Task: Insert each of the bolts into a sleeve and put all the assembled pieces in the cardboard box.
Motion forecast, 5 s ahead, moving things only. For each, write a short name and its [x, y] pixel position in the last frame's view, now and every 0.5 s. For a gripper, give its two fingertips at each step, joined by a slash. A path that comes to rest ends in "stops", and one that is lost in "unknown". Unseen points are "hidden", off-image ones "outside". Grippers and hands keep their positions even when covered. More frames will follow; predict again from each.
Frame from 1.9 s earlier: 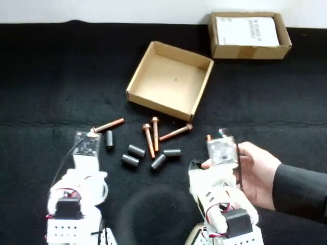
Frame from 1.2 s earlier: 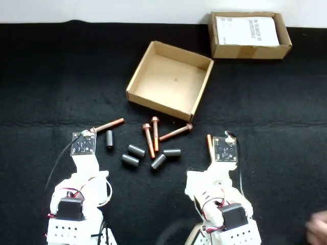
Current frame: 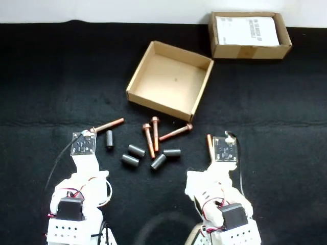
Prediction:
left gripper: [89, 173]/[94, 173] [87, 167]/[92, 166] [86, 160]/[91, 160] [85, 158]/[90, 158] [77, 145]/[82, 145] [80, 133]/[90, 135] [84, 142]/[90, 151] [87, 148]/[90, 161] [87, 148]/[90, 161] [85, 150]/[89, 164] [82, 152]/[86, 168]
right gripper: [189, 169]/[194, 169] [187, 168]/[192, 168] [184, 167]/[189, 167] [184, 149]/[188, 149] [184, 141]/[188, 141] [193, 151]/[200, 150] [187, 154]/[194, 148] [179, 157]/[186, 146] [171, 159]/[178, 144] [167, 160]/[175, 145] [166, 160]/[174, 146]

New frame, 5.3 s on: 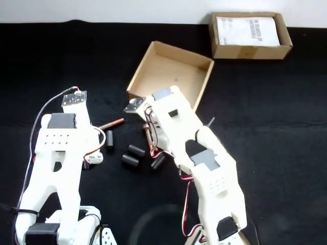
black sleeve: hidden hidden hidden hidden [270, 118] [258, 145] [256, 147] [255, 147] [255, 145] stops
black sleeve: [158, 162] [155, 166] stops
left gripper: [82, 152]/[86, 167] [82, 156]/[86, 171] [96, 151]/[101, 164] [119, 139]/[126, 149] [143, 129]/[151, 138] [166, 128]/[174, 139] [168, 129]/[177, 142] [170, 127]/[179, 139] [172, 126]/[180, 138] [173, 126]/[180, 138] [175, 127]/[180, 136]
right gripper: [169, 158]/[175, 145] [168, 157]/[173, 148] [193, 147]/[199, 141] [234, 129]/[243, 128] [265, 122]/[276, 124] [252, 149]/[264, 151] [250, 151]/[262, 152] [249, 151]/[260, 152] [249, 149]/[260, 150] stops

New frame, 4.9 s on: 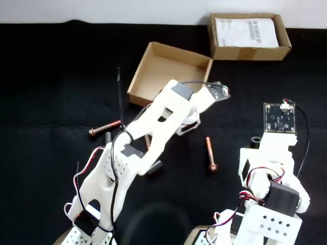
black sleeve: [256, 143] [240, 148] [215, 151] [204, 133] [193, 123] [186, 123] [182, 124] [182, 125] [182, 127] [179, 128] hidden
copper bolt: hidden hidden hidden [159, 91] [160, 92] [168, 76] [149, 63] [105, 83] [108, 113] [149, 100] [167, 99]
left gripper: [173, 126]/[180, 137] [177, 115]/[181, 120] [173, 93]/[179, 98] [156, 83]/[163, 85] [156, 80]/[164, 81] [162, 64]/[172, 66] [140, 51]/[154, 52] [92, 69]/[109, 70] [96, 101]/[113, 103] [141, 90]/[154, 93] [160, 91]/[172, 96]
right gripper: [250, 148]/[262, 149] [233, 153]/[245, 152] [209, 155]/[221, 154] [195, 135]/[209, 135] [184, 123]/[197, 124] [177, 123]/[190, 124] [173, 124]/[186, 124] [173, 125]/[186, 125] [173, 127]/[186, 128] [170, 128]/[183, 129] [164, 131]/[178, 131]

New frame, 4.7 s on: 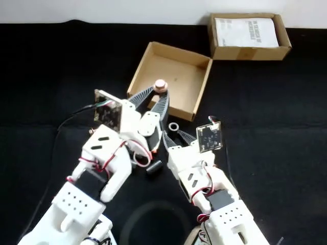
black sleeve: [174, 130] hidden hidden hidden hidden [173, 128] [174, 128] [176, 128] [184, 125] [188, 105] [188, 89]
copper bolt: [160, 97] [171, 100] [174, 105] [174, 108] [174, 111] [174, 115] [174, 123] [176, 125] [184, 123] [188, 104] [188, 88]
left gripper: [154, 88]/[167, 92] [165, 93]/[176, 98] [169, 99]/[180, 104] [168, 102]/[179, 107] [168, 104]/[181, 111] [167, 109]/[183, 117] [162, 109]/[180, 118] [152, 112]/[161, 116] [125, 121]/[129, 123] [103, 133]/[107, 134] [95, 140]/[100, 140]
right gripper: [164, 131]/[178, 131] [164, 131]/[178, 131] [165, 131]/[178, 131] [165, 132]/[178, 131] [165, 131]/[178, 131] [165, 131]/[179, 131] [166, 130]/[178, 130] [168, 129]/[181, 129] [175, 127]/[188, 128] [179, 108]/[193, 109] [180, 92]/[193, 93]

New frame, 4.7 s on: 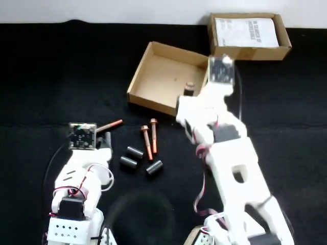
black sleeve: [189, 93] [187, 86] [186, 78] hidden hidden hidden [194, 92] stops
copper bolt: [189, 92] [187, 85] [186, 79] [192, 92] hidden hidden [194, 95] stops
left gripper: [98, 138]/[102, 138] [94, 141]/[98, 141] [90, 145]/[95, 144] [89, 145]/[94, 145] [89, 145]/[94, 145] [89, 145]/[94, 145] [90, 150]/[95, 150] stops
right gripper: [179, 96]/[194, 97] [180, 90]/[193, 90] [181, 83]/[193, 82] [179, 82]/[196, 79] [174, 81]/[193, 80] [177, 104]/[194, 103] [181, 144]/[197, 143] [168, 166]/[184, 163] [154, 170]/[169, 166] [149, 171]/[163, 166] [147, 175]/[162, 169]

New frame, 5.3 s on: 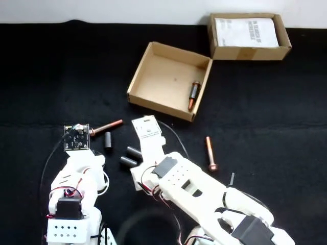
right gripper: [143, 178]/[158, 171] [144, 173]/[159, 167] [146, 169]/[161, 164] [148, 165]/[163, 161] [151, 161]/[165, 159] [153, 157]/[166, 155] [153, 161]/[168, 159] [148, 167]/[163, 164] [144, 169]/[160, 168] [145, 170]/[160, 169] [146, 171]/[159, 169]

